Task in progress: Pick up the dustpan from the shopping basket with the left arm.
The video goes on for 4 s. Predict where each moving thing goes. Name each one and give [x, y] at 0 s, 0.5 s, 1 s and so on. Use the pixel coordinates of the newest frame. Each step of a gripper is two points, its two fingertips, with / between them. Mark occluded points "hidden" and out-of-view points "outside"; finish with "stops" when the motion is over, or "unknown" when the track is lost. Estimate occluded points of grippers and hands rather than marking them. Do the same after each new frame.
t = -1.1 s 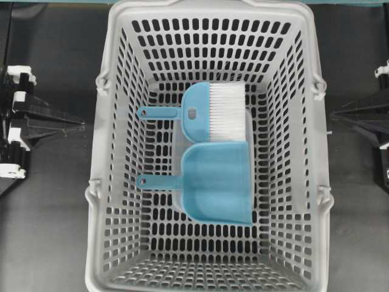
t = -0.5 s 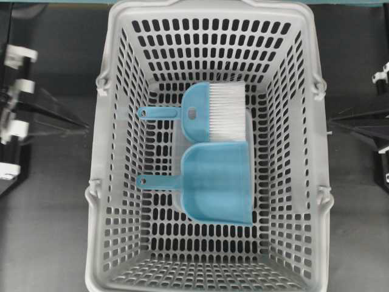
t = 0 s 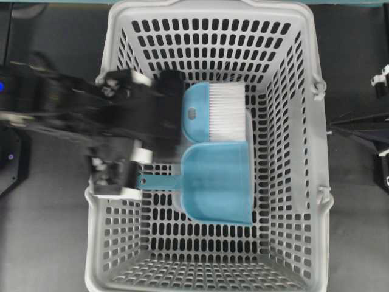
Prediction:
blue plastic dustpan: [208, 182] [208, 182] [208, 182] [209, 184] [214, 176] [221, 147] [217, 147] [212, 148] [208, 149]
robot's left gripper: [174, 150]/[174, 155] [188, 155]/[185, 176] [182, 162]/[175, 207] [175, 173]/[171, 202] [186, 169]/[184, 187] [184, 133]/[181, 155] [181, 131]/[179, 153] [185, 131]/[183, 153] [186, 130]/[183, 152]
robot's right gripper: [338, 136]/[337, 127] [338, 145]/[337, 136] [337, 148]/[336, 139] stops

